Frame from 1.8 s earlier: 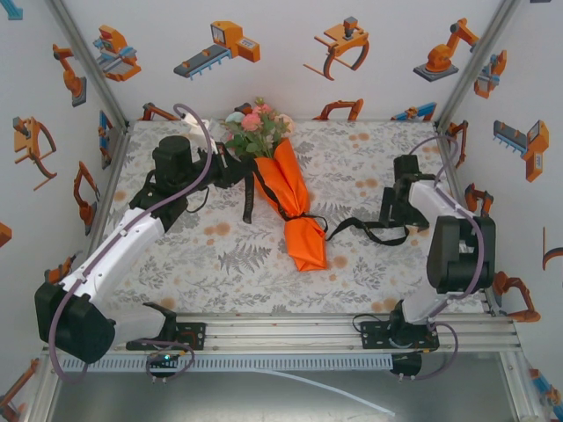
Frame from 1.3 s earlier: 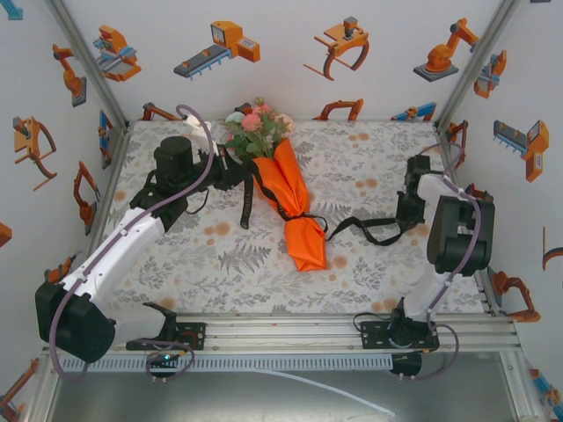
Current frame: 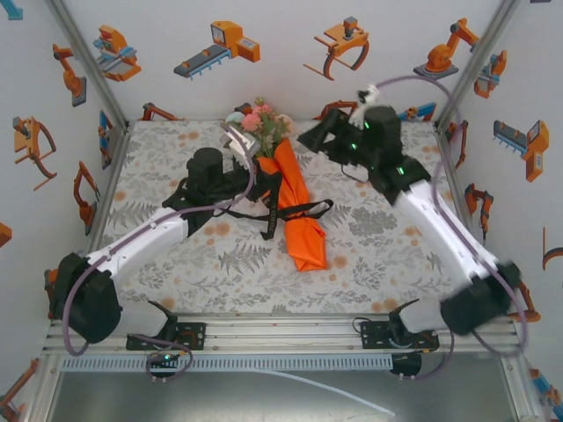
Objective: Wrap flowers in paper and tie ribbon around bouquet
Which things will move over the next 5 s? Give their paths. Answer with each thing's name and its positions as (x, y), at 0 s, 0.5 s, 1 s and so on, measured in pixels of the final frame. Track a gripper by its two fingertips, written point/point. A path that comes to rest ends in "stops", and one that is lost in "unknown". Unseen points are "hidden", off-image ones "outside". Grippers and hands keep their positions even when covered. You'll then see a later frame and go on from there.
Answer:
black ribbon: (276, 211) (273, 208) (265, 205) (261, 206) (259, 208) (254, 217) stops
robot's left gripper: (276, 167)/(276, 167) (258, 149)/(258, 149) (249, 141)/(249, 141) (254, 148)/(254, 148) (251, 151)/(251, 151) (246, 174)/(246, 174) (243, 172)/(243, 172) (235, 184)/(240, 187) (228, 172)/(245, 183) (246, 170)/(253, 173) (248, 162)/(248, 162)
robot's right gripper: (308, 124)/(324, 133) (232, 241)/(247, 227) (215, 211)/(227, 196) (220, 206)/(220, 206) (234, 210)/(234, 210) (269, 190)/(280, 186) (240, 192)/(246, 186) (252, 182)/(252, 182) (250, 178)/(250, 178) (250, 179)/(250, 179) (261, 189)/(269, 181)

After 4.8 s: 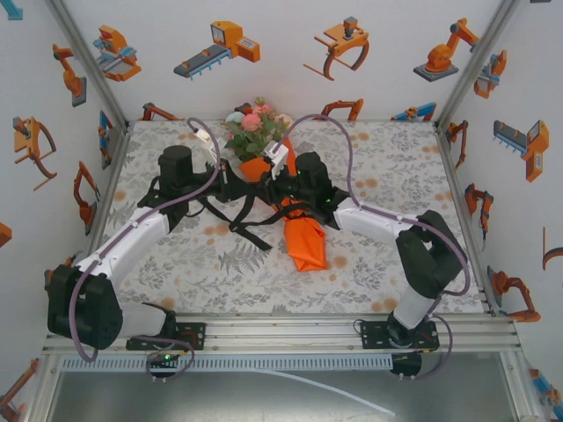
black ribbon: (255, 218) (258, 214) (262, 211) (264, 208) (264, 208) (264, 208) (266, 211) (271, 216) (269, 219) (262, 227) (259, 232)
robot's left gripper: (249, 173)/(249, 173) (252, 158)/(252, 158) (263, 149)/(263, 149) (261, 151)/(261, 151) (261, 148)/(261, 148) (259, 147)/(259, 147) (258, 157)/(258, 157) (251, 175)/(251, 175) (254, 177)/(254, 177) (258, 182)/(258, 182) (258, 183)/(258, 183)
robot's right gripper: (248, 180)/(254, 174) (232, 233)/(240, 224) (205, 225)/(214, 213) (214, 222)/(222, 208) (215, 220)/(218, 214) (221, 225)/(221, 225) (215, 210)/(215, 210) (240, 202)/(240, 202) (224, 205)/(224, 205) (194, 232)/(194, 232) (186, 251)/(186, 251)

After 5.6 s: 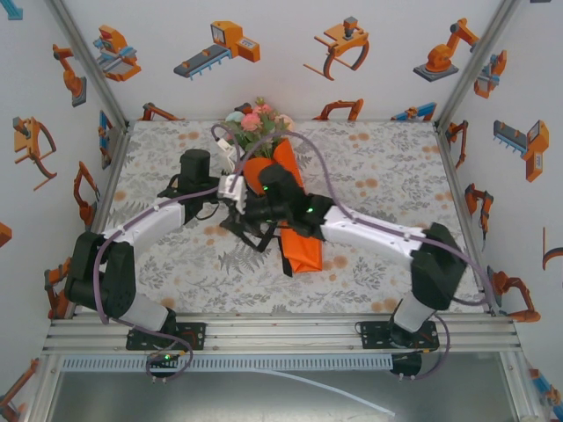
black ribbon: (267, 228) (248, 243) (248, 243) (248, 243) (249, 243) (252, 244) (253, 244) (253, 244) (259, 240) (266, 235) (269, 230)
robot's left gripper: (261, 187)/(261, 187) (261, 187)/(261, 187) (257, 187)/(257, 187) (257, 187)/(257, 187) (255, 195)/(255, 195) (245, 218)/(251, 220) (227, 212)/(237, 218) (223, 238)/(234, 241) (236, 231)/(236, 231) (270, 221)/(270, 221) (283, 207)/(283, 207)
robot's right gripper: (218, 218)/(218, 218) (228, 251)/(231, 236) (245, 274)/(242, 260) (239, 270)/(236, 259) (239, 259)/(239, 259) (241, 245)/(241, 245) (237, 245)/(237, 245) (238, 241)/(238, 241) (245, 236)/(247, 227) (314, 178)/(326, 176) (305, 196)/(313, 197)

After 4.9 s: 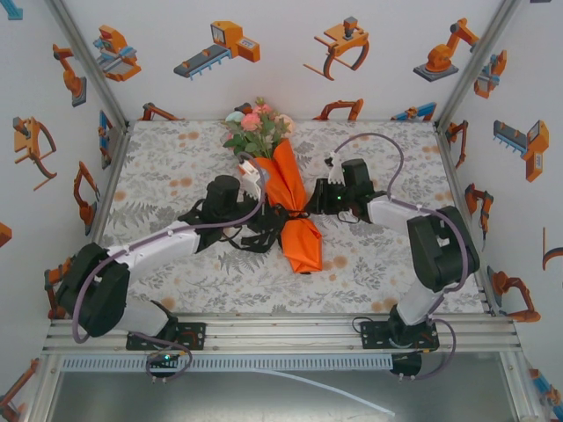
robot's left gripper: (282, 207)/(282, 207) (284, 207)/(284, 207) (289, 207)/(289, 207) (291, 208)/(291, 208) (291, 208)/(291, 208) (288, 210)/(288, 210) (290, 203)/(290, 203) (287, 206)/(287, 206) (287, 199)/(287, 199) (293, 197)/(293, 197) (293, 197)/(293, 197)
robot's right gripper: (307, 196)/(315, 196) (303, 204)/(311, 205) (304, 201)/(305, 200) (298, 203)/(307, 199) (293, 201)/(300, 198) (295, 196)/(295, 196) (293, 200)/(293, 200) (292, 199)/(292, 199) (285, 209)/(285, 209) (285, 210)/(290, 206) (295, 202)/(304, 197)

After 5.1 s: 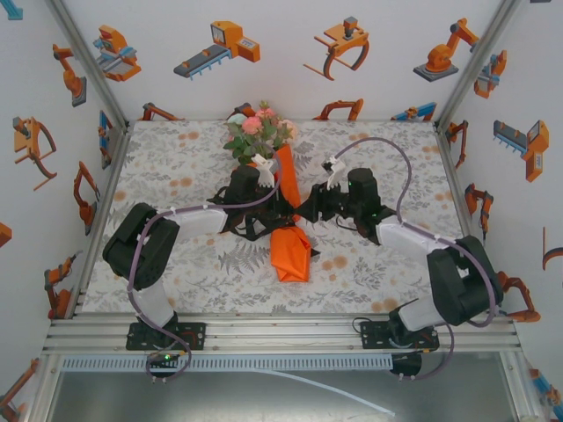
bouquet in orange paper: (272, 190) (272, 190) (272, 190) (272, 190) (272, 190) (272, 190) (272, 190) (272, 190) (266, 190) (259, 191) (258, 191)
robot's left gripper: (293, 197)/(293, 197) (293, 197)/(293, 197) (291, 196)/(291, 196) (289, 195)/(289, 195) (280, 194)/(286, 197) (226, 191)/(236, 191) (236, 215)/(248, 215) (234, 212)/(234, 212) (200, 213)/(200, 213) (181, 214)/(181, 214) (176, 226)/(176, 226)
robot's right gripper: (298, 197)/(308, 193) (296, 201)/(304, 199) (290, 200)/(296, 198) (293, 197)/(293, 197) (298, 191)/(298, 191) (303, 190)/(303, 190) (303, 192)/(303, 192) (306, 189)/(306, 189) (328, 193)/(328, 193) (344, 200)/(344, 200) (356, 208)/(356, 208)

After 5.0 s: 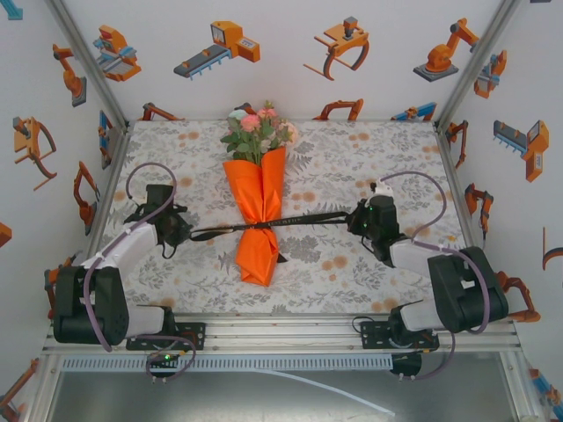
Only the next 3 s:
robot's left gripper: (176, 225)/(176, 225) (177, 227)/(177, 227) (170, 217)/(181, 207) (137, 218)/(169, 208) (140, 224)/(169, 214) (153, 196)/(182, 190) (153, 198)/(182, 193)
robot's right gripper: (355, 208)/(355, 208) (364, 210)/(364, 210) (360, 197)/(371, 200) (404, 202)/(430, 212) (388, 203)/(418, 211) (387, 199)/(417, 206) (386, 197)/(416, 204)

